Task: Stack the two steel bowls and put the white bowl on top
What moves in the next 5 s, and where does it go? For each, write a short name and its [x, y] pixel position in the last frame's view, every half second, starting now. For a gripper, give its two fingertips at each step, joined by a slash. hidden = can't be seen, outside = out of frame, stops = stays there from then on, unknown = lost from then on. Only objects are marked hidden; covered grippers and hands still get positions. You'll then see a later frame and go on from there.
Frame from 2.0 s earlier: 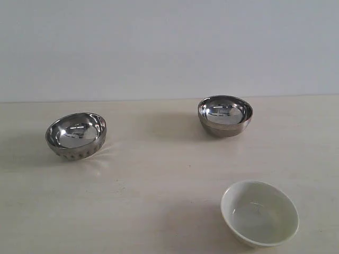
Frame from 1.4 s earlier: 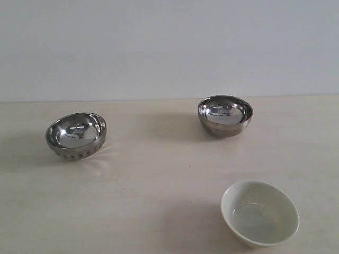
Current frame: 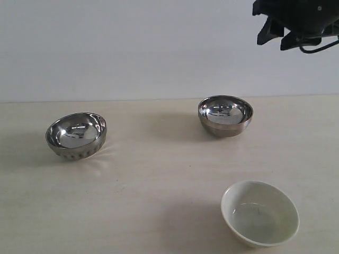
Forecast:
smooth steel bowl: [225, 116] [225, 116] [225, 116] [222, 115] [209, 115] [184, 137] [158, 160] [165, 168] [166, 175] stops
robot's right gripper: [257, 40]/[279, 45] [240, 99]/[258, 102] [238, 114]/[256, 118] [243, 118]/[244, 119] [235, 98]/[236, 98] [196, 113]/[197, 113] [184, 151]/[184, 151] [190, 160]/[190, 160] [191, 167]/[192, 167] [168, 136]/[192, 135] [142, 106]/[165, 104]

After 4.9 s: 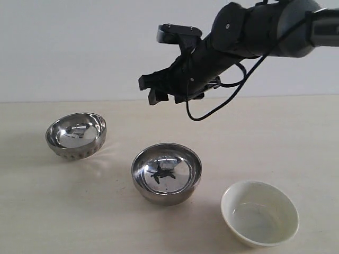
dimpled steel bowl: [76, 136] [76, 136] [76, 136] [76, 136] [67, 142] [52, 113] [93, 106] [144, 133] [162, 156] [161, 163] [160, 168]
robot's right gripper: [150, 100]/[173, 99] [93, 123]/[118, 121] [84, 134]/[107, 137] [81, 138]/[103, 143] [94, 144]/[96, 145] [82, 116]/[82, 116] [129, 99]/[129, 99] [184, 129]/[185, 129] [187, 141]/[187, 141] [183, 146]/[183, 146] [186, 156]/[186, 156]

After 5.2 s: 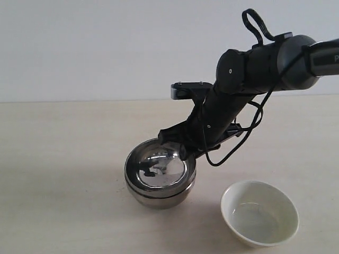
white ceramic bowl: [260, 214] [260, 214] [260, 214] [260, 214] [260, 214] [260, 214] [260, 214] [260, 214] [260, 214] [260, 214] [230, 178]
robot's right gripper: [179, 157]/[189, 155] [187, 151]/[199, 148] [225, 129]/[250, 125] [215, 148]/[238, 147] [198, 150]/[220, 149] [192, 150]/[214, 150] [191, 158]/[213, 158] [220, 146]/[242, 147] [257, 184]/[280, 183] [261, 202]/[285, 200] [264, 189]/[264, 189]

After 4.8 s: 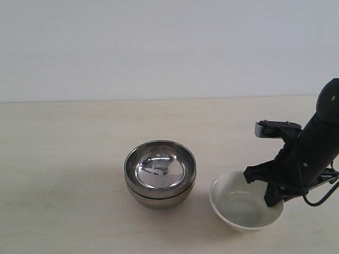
white ceramic bowl: [246, 201] [206, 143] [180, 131] [162, 152] [161, 164] [162, 169] stops
robot's right gripper: [269, 204]/[270, 204] [243, 127]/[243, 127] [189, 135]/[189, 135] [181, 153]/[181, 153] [162, 154]/[194, 154] [190, 152]/[190, 152] [190, 161]/[190, 161] [192, 142]/[192, 142] [216, 154]/[216, 154] [251, 182]/[251, 182] [286, 159]/[286, 159]

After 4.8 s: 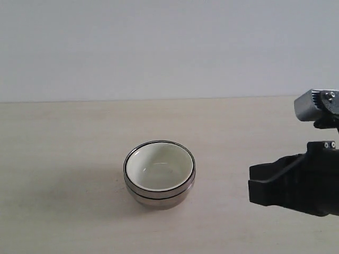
robot's right gripper: [253, 172]/[253, 172] outside outside outside outside outside outside outside outside stops

